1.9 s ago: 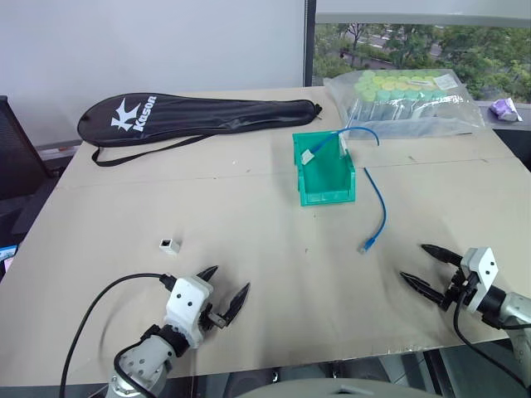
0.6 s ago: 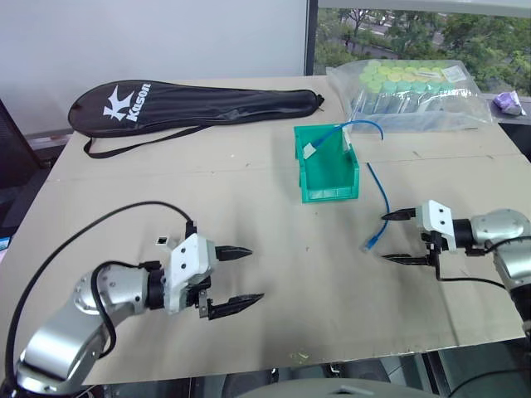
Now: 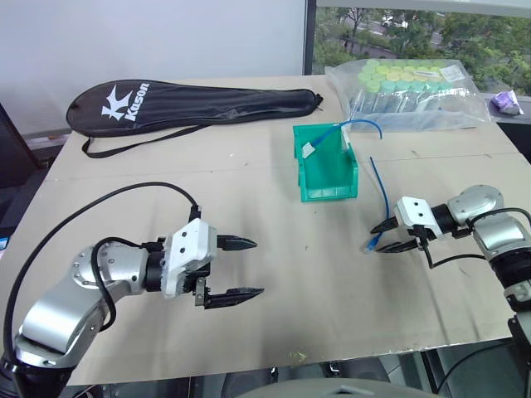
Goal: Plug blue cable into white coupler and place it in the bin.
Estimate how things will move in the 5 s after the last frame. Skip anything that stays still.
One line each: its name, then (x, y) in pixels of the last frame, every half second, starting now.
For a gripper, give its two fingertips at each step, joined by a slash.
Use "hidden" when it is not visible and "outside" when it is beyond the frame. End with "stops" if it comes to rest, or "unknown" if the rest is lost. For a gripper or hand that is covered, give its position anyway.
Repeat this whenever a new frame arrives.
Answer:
blue network cable: (386, 209) (392, 227) (353, 234) (355, 232) (357, 231) (360, 229) (370, 229) (377, 231) (385, 217) (381, 209) (373, 201)
white coupler: (164, 245) (164, 245) (168, 242) (171, 240) (174, 238) stops
left gripper: (258, 245)/(265, 289) (257, 240)/(266, 284) (265, 239)/(276, 279) (283, 241)/(291, 268) (300, 243)/(305, 257) (315, 245)/(317, 250) (337, 245)/(339, 248) (342, 246)/(343, 249) (308, 250)/(317, 259) (244, 253)/(262, 260) (162, 256)/(183, 255)
right gripper: (370, 232)/(375, 250) (362, 244)/(363, 250) (314, 235)/(315, 250) (338, 239)/(333, 260) (362, 243)/(350, 270) (379, 247)/(363, 279) (350, 242)/(348, 253) (353, 231)/(349, 234) (355, 219)/(351, 222) (348, 212)/(344, 216) (340, 206)/(336, 210)

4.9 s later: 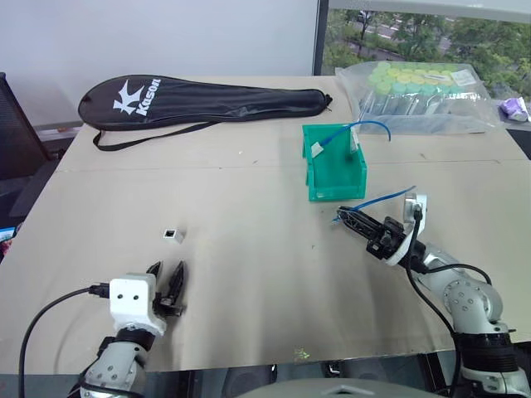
blue network cable: (373, 201) (372, 201) (367, 192) (362, 184) (361, 186) (359, 194) (352, 196) (346, 196) (348, 193) (365, 153) (352, 126)
white coupler: (174, 236) (175, 235) (235, 231) (295, 226) (315, 242) (317, 247) (317, 248) (315, 249) (312, 247) (317, 206) (320, 176)
left gripper: (161, 261)/(183, 260) (168, 235)/(185, 235) (234, 228)/(244, 233) (299, 221)/(304, 230) (319, 238)/(321, 250) (321, 243)/(323, 255) (321, 244)/(322, 256) (319, 245)/(320, 257) (314, 242)/(318, 261) (294, 201)/(308, 225) (275, 168)/(297, 183)
right gripper: (340, 206)/(337, 211) (337, 206)/(334, 209) (326, 204)/(323, 209) (316, 203)/(313, 210) (314, 217)/(313, 225) (316, 229)/(316, 238) (313, 235)/(314, 244) (309, 236)/(310, 246) (309, 231)/(309, 240) (322, 184)/(320, 192) (327, 142)/(324, 149)

